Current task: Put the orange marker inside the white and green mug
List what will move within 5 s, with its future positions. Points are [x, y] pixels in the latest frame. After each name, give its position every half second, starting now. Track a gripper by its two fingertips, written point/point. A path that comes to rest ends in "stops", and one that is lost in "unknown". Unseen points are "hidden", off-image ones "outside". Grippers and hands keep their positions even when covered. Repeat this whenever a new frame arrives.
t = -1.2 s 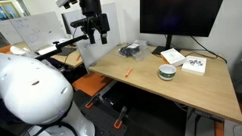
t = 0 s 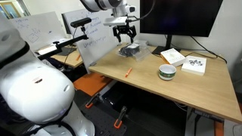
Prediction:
orange marker: [129, 73] [129, 73] [129, 73] [129, 73] [129, 73] [128, 73] [130, 70] [139, 65] [150, 62] [158, 60] [166, 61]
gripper: [132, 42]/[121, 42] [131, 51]/[121, 50] [132, 61]/[124, 60] [131, 67]/[125, 66] [133, 68]/[128, 67] [131, 70]/[128, 69] [131, 69]/[129, 68] [143, 60]/[142, 60] [155, 58]/[154, 58] [162, 54]/[162, 54] [171, 55]/[171, 55]

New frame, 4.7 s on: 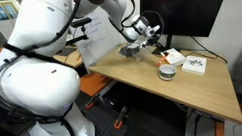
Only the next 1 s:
orange marker: [162, 60] [168, 62] [169, 66]
gripper: [167, 55]/[166, 54] [173, 56]/[173, 56] [172, 62]/[172, 62]

